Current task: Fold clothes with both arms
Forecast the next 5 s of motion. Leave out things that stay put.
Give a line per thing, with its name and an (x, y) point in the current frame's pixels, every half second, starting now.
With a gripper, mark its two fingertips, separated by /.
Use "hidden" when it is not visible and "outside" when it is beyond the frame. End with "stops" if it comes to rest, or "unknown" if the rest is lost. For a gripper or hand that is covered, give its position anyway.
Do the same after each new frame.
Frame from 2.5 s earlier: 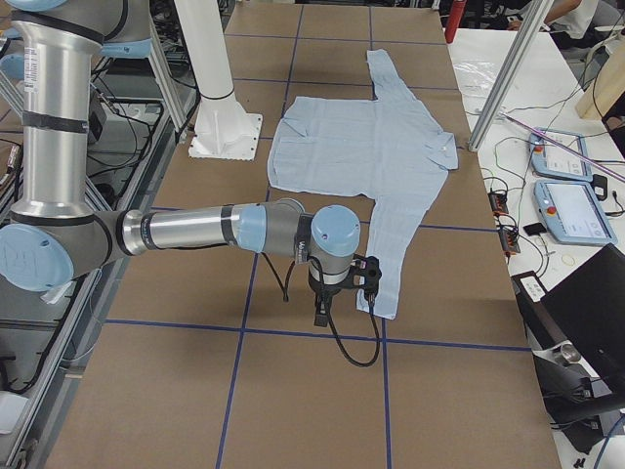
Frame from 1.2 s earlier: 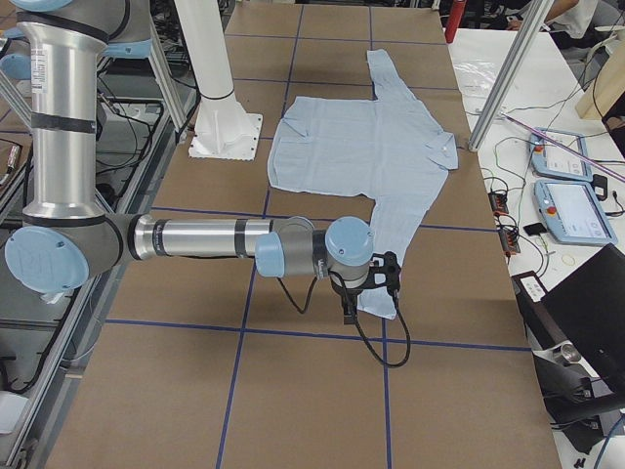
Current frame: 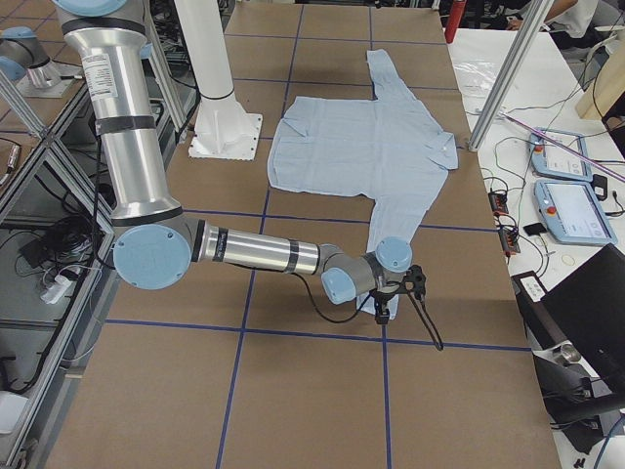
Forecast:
light blue shirt: (368, 162) (368, 162) (368, 162) (368, 162) (368, 162) (368, 162) (368, 159) (368, 155) (366, 148) stops
robot's right gripper: (375, 289)/(378, 317) (365, 293)/(368, 319) (363, 298)/(366, 318) (363, 300)/(365, 317) (364, 302)/(365, 314) (364, 302)/(365, 314) (368, 301)/(368, 301) (381, 255)/(381, 255) (404, 167)/(404, 167) (414, 110)/(414, 110) (404, 103)/(404, 103)

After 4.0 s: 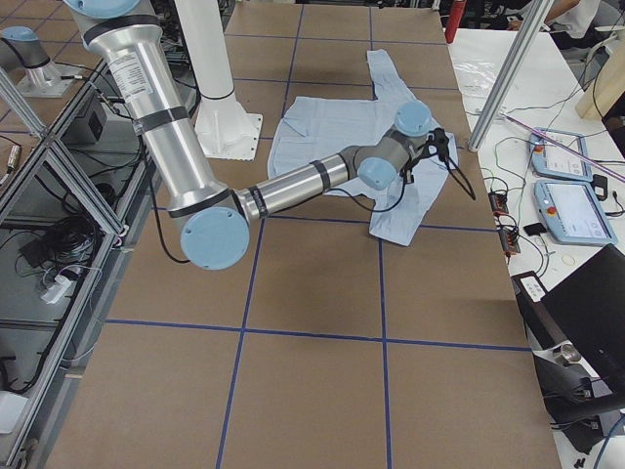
robot's left gripper: (386, 2)/(381, 10) (386, 2)/(381, 10) (385, 2)/(381, 10) (385, 2)/(380, 10) (384, 2)/(380, 10) (384, 3)/(380, 11) (377, 20)/(376, 27) (368, 43)/(371, 50) (366, 51)/(370, 58) stops
robot's right gripper: (403, 173)/(403, 173) (414, 112)/(414, 112) (405, 103)/(405, 103) (395, 115)/(396, 115) (397, 97)/(399, 101) (393, 86)/(400, 101) (393, 86)/(398, 102) (398, 98)/(400, 113) (395, 107)/(398, 123) stops

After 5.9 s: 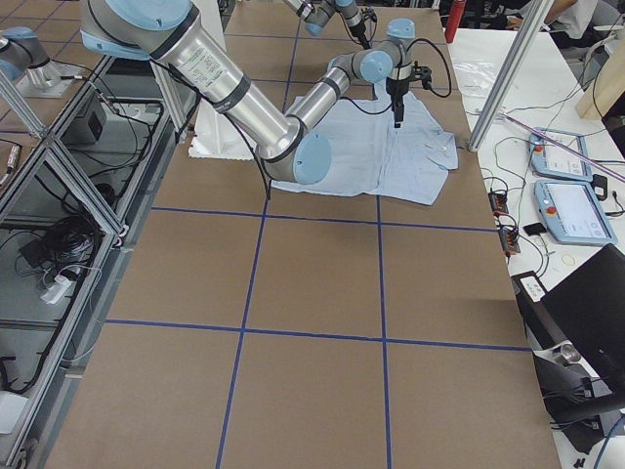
robot's left gripper: (366, 51)/(370, 56) (368, 50)/(371, 55) (368, 50)/(371, 55) (368, 51)/(371, 55) (370, 52)/(371, 53) (379, 47)/(379, 47) (400, 33)/(400, 33) (415, 27)/(415, 27) (421, 50)/(421, 50) (429, 65)/(429, 65) (417, 86)/(417, 86)
robot's right gripper: (394, 112)/(397, 128) (393, 114)/(396, 129) (393, 116)/(396, 132) (393, 116)/(396, 132) (393, 118)/(396, 134) (389, 122)/(392, 139) (389, 130)/(392, 147) (396, 151)/(401, 169) (401, 174)/(408, 195) (401, 184)/(409, 206) (401, 184)/(409, 205)

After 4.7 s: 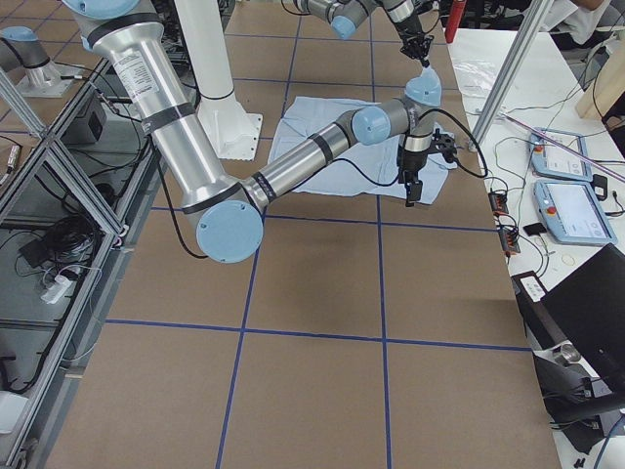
robot's left gripper: (427, 68)/(427, 68) (411, 98)/(411, 98) (392, 130)/(392, 130) (377, 147)/(378, 147) (363, 152)/(370, 155) (366, 147)/(375, 152) (364, 139)/(370, 144) (352, 108)/(354, 114) (347, 86)/(347, 92) stops
robot's right gripper: (401, 184)/(409, 206) (401, 183)/(409, 205) (402, 181)/(409, 204) (402, 182)/(409, 204) (404, 178)/(411, 200) (404, 176)/(411, 199) (394, 170)/(400, 193) (362, 158)/(363, 179) (325, 161)/(323, 181) (301, 164)/(299, 183) (290, 173)/(288, 190)

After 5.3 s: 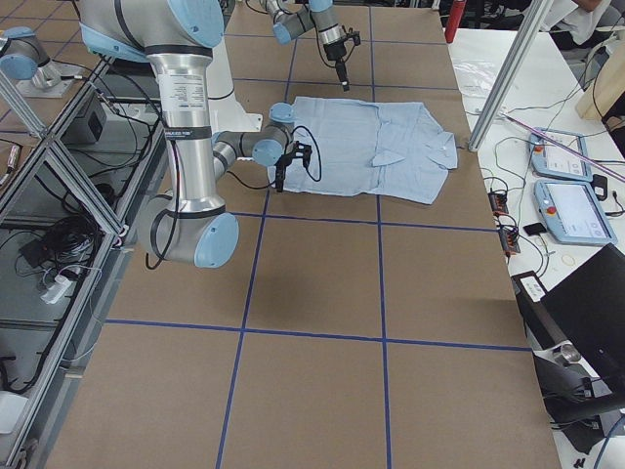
robot's left gripper: (347, 86)/(347, 92) (348, 88)/(348, 95) (348, 89)/(348, 96) (348, 90)/(349, 96) (347, 90)/(348, 98) (334, 87)/(335, 96) (316, 88)/(317, 98) (308, 94)/(308, 103) (308, 99)/(308, 104) stops
robot's right gripper: (282, 176)/(280, 191) (279, 178)/(277, 191) (278, 183)/(276, 195) (278, 187)/(277, 191) (279, 179)/(278, 180) (284, 171)/(284, 171) (286, 169)/(286, 169) stops

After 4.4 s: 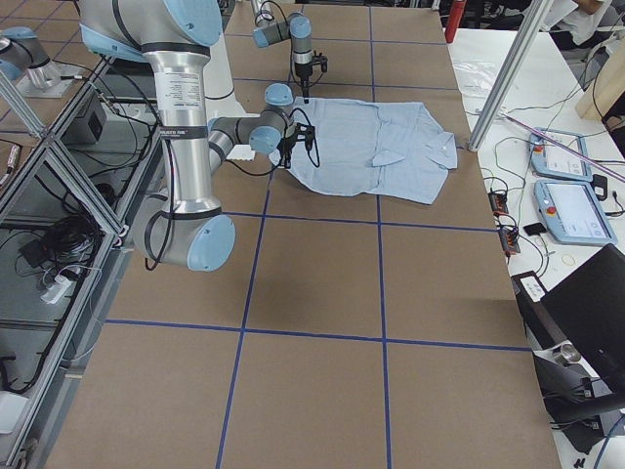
light blue shirt: (363, 148) (363, 148) (363, 148) (363, 148) (363, 148) (363, 148) (363, 148) (364, 148) (367, 148) (373, 148) (381, 148)
robot's left gripper: (307, 99)/(307, 104) (304, 100)/(304, 105) (301, 101)/(302, 106) (300, 101)/(300, 106) (299, 98)/(299, 102) (298, 100)/(298, 102) (298, 101)/(298, 103) (298, 102)/(298, 102) (299, 100)/(299, 100) (307, 94)/(307, 94) (326, 77)/(326, 78)
robot's right gripper: (288, 168)/(288, 168) (288, 168)/(288, 168) (288, 169)/(288, 169) (288, 169)/(288, 169) (288, 169)/(288, 169) (288, 169)/(288, 169) (288, 170)/(288, 170) (289, 169)/(289, 169) (294, 167)/(294, 167) (305, 165)/(305, 165) (322, 156)/(322, 156)

